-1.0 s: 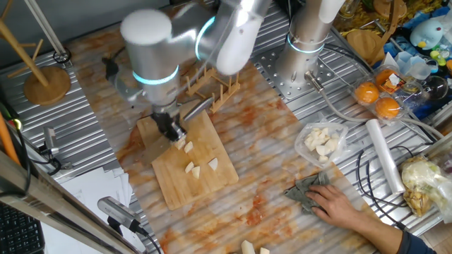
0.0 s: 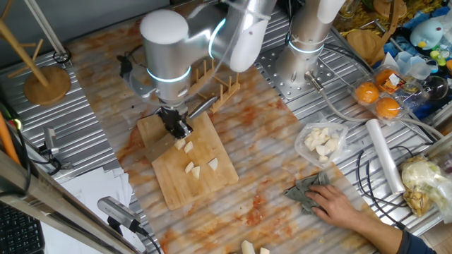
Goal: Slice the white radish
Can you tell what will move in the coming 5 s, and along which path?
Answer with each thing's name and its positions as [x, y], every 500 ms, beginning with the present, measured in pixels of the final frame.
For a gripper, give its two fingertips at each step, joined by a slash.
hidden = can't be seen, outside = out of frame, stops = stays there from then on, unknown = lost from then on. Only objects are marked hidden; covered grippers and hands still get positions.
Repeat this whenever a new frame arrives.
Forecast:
steel cleaver: [177, 131] [174, 144] [174, 145] [176, 136] [177, 135] [174, 140] [170, 131] [170, 129] [171, 128] [172, 126] [175, 124]
gripper: [177, 139]/[177, 139] [171, 153]/[171, 153] [171, 154]/[171, 154] [173, 144]/[173, 144] [176, 143]/[175, 143] [171, 149]/[171, 148] [169, 140]/[169, 140] [169, 139]/[168, 139] [169, 139]/[169, 139] [171, 137]/[171, 137] [175, 133]/[175, 133]

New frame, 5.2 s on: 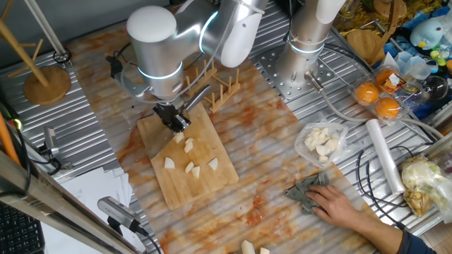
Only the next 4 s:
steel cleaver: [176, 123] [176, 123] [174, 127] [172, 141] [166, 141] [168, 136] stops
white radish piece: [179, 138] [179, 138] [179, 138] hidden [177, 147] stops
gripper: [175, 132]/[175, 132] [176, 133]/[175, 132] [174, 138]/[174, 138] [168, 153]/[168, 153] [166, 151]/[166, 151] [169, 145]/[168, 145] stops

